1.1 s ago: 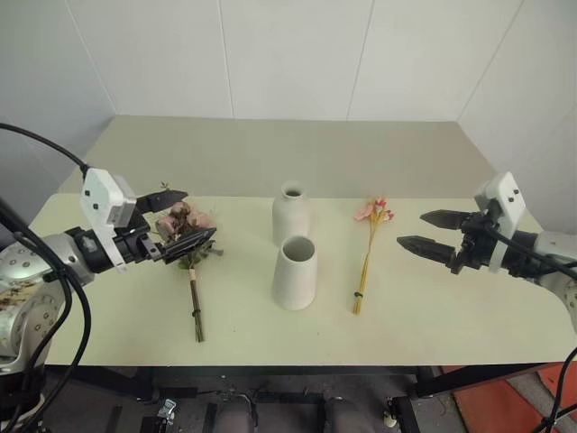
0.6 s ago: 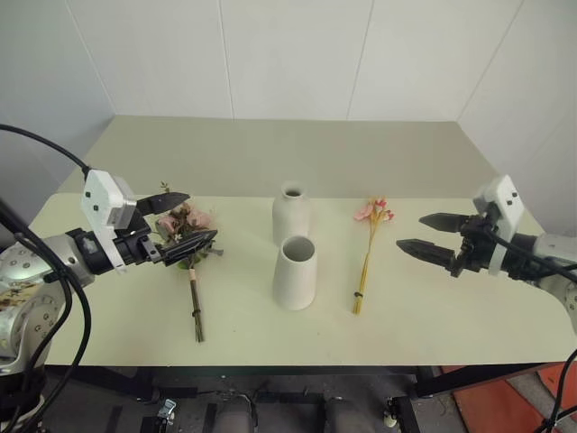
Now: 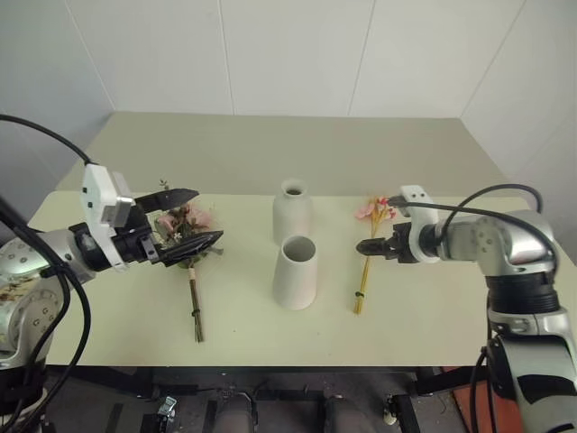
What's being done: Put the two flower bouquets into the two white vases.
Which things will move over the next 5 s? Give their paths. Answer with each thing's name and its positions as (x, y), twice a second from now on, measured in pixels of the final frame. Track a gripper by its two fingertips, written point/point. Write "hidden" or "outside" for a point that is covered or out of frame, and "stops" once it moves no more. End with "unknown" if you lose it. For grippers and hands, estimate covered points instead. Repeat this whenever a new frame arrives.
wheat bouquet with pink flowers: (371, 245) (364, 245) (367, 213) (363, 122) (305, 41) (276, 69) (271, 129) (271, 131) (273, 130) (278, 129) (280, 129)
pink rose bouquet with foliage: (187, 251) (181, 252) (179, 253) (177, 253) (173, 254) (173, 254) (173, 254) (173, 254) (173, 254) (173, 236) (165, 146)
left gripper: (199, 192)/(224, 232) (201, 199)/(219, 245) (196, 199)/(215, 242) (178, 194)/(206, 227) (173, 198)/(202, 228) (170, 198)/(200, 228) (167, 202)/(197, 231) (156, 231)/(181, 252) (174, 274)/(178, 282) (183, 264)/(186, 269) (181, 192)/(186, 195)
right gripper: (363, 244)/(356, 248) (360, 243)/(353, 247) (363, 215)/(358, 217) (363, 137)/(360, 140) (301, 43)/(295, 44) (275, 72)/(268, 74) (289, 137)/(272, 145) (323, 169)/(301, 195) (340, 176)/(334, 218) (348, 191)/(349, 238) (363, 208)/(367, 254)

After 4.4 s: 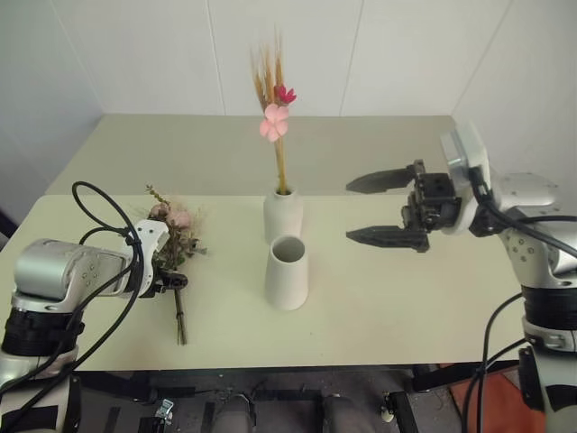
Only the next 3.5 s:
pink rose bouquet with foliage: (175, 253) (166, 164) (158, 74) (261, 83) (312, 122) (299, 144) (288, 149) (288, 149)
left gripper: (184, 279)/(187, 283) (182, 207)/(186, 210) (179, 134)/(185, 136) (279, 133)/(284, 136) (307, 189)/(313, 193) (265, 210)/(289, 238) (205, 233)/(229, 267) (163, 226)/(183, 267)
right gripper: (345, 188)/(345, 235) (360, 204)/(364, 251) (375, 221)/(382, 267) (394, 220)/(397, 265) (393, 221)/(395, 266) (393, 220)/(395, 265) (395, 223)/(396, 267) (407, 226)/(407, 269)

